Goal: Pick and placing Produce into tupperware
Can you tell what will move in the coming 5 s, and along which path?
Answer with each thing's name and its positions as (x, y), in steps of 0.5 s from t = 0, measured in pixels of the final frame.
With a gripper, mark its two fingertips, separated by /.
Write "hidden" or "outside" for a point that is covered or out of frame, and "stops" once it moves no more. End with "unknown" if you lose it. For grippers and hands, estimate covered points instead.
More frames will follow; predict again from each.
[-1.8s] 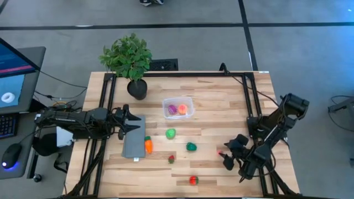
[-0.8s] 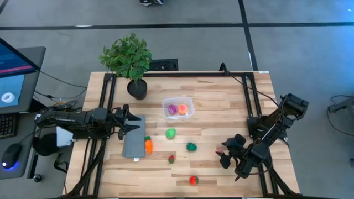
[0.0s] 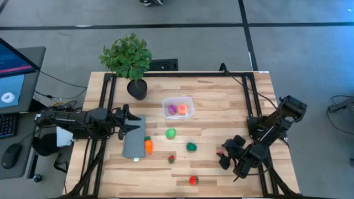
robot's right gripper: (216, 153)/(222, 145) (215, 154)/(221, 145) (216, 153)/(221, 146) (217, 151)/(220, 147) (217, 151)/(220, 147) (216, 152)/(218, 148) (210, 150)/(213, 146) (201, 144)/(204, 140) (192, 136)/(194, 131) (185, 121)/(187, 117) (179, 107)/(182, 103)

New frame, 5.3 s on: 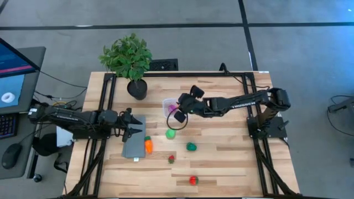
robot's left gripper: (143, 124)/(142, 131) (144, 124)/(143, 131) (144, 128)/(142, 135) (144, 128)/(142, 135) (144, 128)/(142, 134) (144, 124)/(143, 131) (143, 130)/(141, 137) (143, 136)/(139, 143) (149, 143)/(144, 148) (148, 143)/(142, 147) (151, 142)/(145, 145)
robot's right gripper: (177, 103)/(180, 98) (177, 101)/(180, 97) (175, 102)/(179, 98) (175, 106)/(178, 103) (171, 108)/(175, 103) (172, 113)/(175, 106) (193, 130)/(198, 122) (204, 153)/(208, 144) (210, 166)/(213, 157) (208, 171)/(211, 162) (207, 172)/(210, 163)

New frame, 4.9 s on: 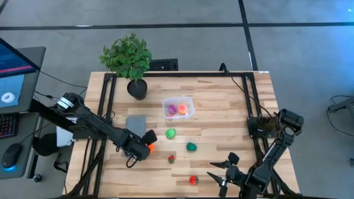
orange toy carrot: (150, 145) (150, 145) hidden hidden hidden hidden (166, 133) (176, 119) (177, 112) (179, 106) (180, 103)
robot's left gripper: (151, 142)/(145, 146) (152, 141)/(144, 145) (153, 142)/(145, 146) (155, 141)/(147, 144) (153, 142)/(149, 144) (156, 140)/(151, 143) (166, 129)/(162, 133) (179, 112)/(176, 117) (183, 98)/(181, 103) (181, 97)/(180, 102) (180, 103)/(179, 107)

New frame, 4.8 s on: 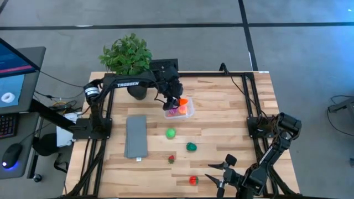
orange toy carrot: (180, 102) (180, 104) (180, 106) (179, 112) stops
robot's left gripper: (181, 101)/(179, 105) (180, 103)/(179, 107) (180, 105)/(178, 109) (179, 104)/(178, 110) (178, 102)/(177, 108) (168, 106)/(167, 112) (158, 117)/(156, 123) (150, 126)/(147, 133) (145, 131)/(143, 138) (150, 140)/(147, 147) (159, 150)/(155, 157)
robot's right gripper: (205, 174)/(208, 165) (205, 175)/(208, 165) (205, 175)/(208, 165) (205, 175)/(208, 165) (205, 175)/(208, 165) (205, 175)/(208, 165) (205, 176)/(208, 166) (205, 175)/(208, 166) (201, 170)/(204, 161) (198, 167)/(202, 158) (198, 167)/(202, 158)

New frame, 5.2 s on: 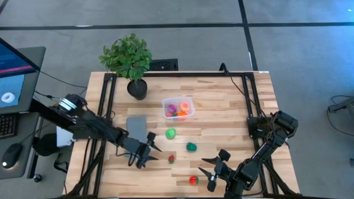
robot's left gripper: (162, 152)/(159, 159) (168, 153)/(165, 160) (170, 151)/(165, 156) (170, 152)/(164, 157) (171, 152)/(165, 156) (173, 155)/(167, 158) (174, 156)/(168, 159) stops

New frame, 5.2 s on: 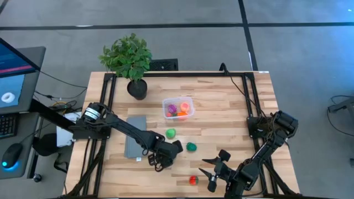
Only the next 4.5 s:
red toy strawberry: hidden hidden hidden hidden hidden hidden hidden hidden (172, 155) (173, 145)
robot's left gripper: (175, 157)/(168, 160) (175, 158)/(169, 161) (177, 158)/(170, 161) (175, 158)/(170, 161) (174, 158)/(169, 160) (173, 158)/(169, 160) (173, 158)/(169, 160) (173, 156)/(168, 159) (173, 151)/(169, 155) (175, 142)/(171, 146)

